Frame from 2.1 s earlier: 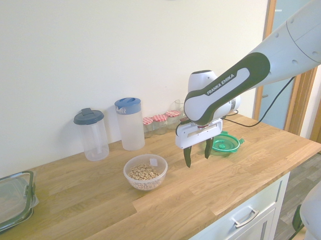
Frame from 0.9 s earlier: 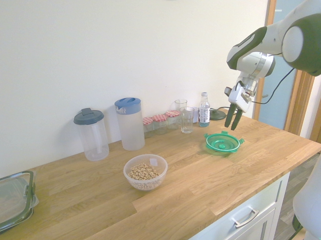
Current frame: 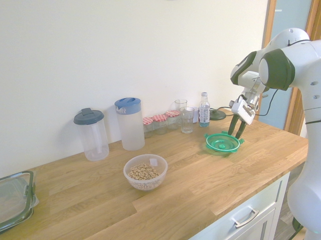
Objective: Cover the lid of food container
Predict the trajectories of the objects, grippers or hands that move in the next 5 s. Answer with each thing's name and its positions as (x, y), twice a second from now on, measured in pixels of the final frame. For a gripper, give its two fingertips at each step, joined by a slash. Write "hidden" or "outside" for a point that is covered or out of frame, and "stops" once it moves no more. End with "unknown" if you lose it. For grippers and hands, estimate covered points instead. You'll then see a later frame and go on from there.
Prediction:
green plastic container lid: (223, 143) (222, 143) (221, 143) (219, 145) (219, 146) (222, 141) (227, 125) (201, 113) (188, 117) (183, 118) (168, 130)
robot gripper: (230, 135)/(237, 139) (222, 138)/(231, 140) (222, 140)/(231, 141) (223, 144)/(229, 143) (224, 146)/(227, 145) (229, 141)/(231, 139) (234, 121)/(236, 119) (206, 106)/(209, 103) (190, 107)/(192, 104) (181, 110)/(183, 106) (165, 123)/(167, 119)

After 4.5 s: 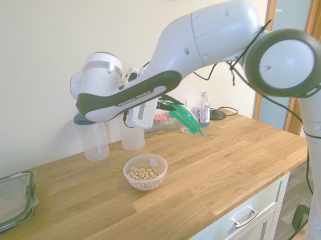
green plastic container lid: (184, 117) (169, 129) (155, 140) (154, 147) (151, 152) (149, 155) (146, 158) (144, 161) (143, 164) (142, 167) (142, 167)
robot gripper: (182, 109)/(184, 105) (166, 122)/(168, 118) (150, 134)/(152, 130) (149, 141)/(151, 137) (146, 146)/(148, 142) (143, 150)/(145, 146) (141, 155)/(142, 150) (138, 159)/(139, 154) (133, 169)/(136, 157) (127, 181)/(132, 160) (134, 168)/(143, 146)

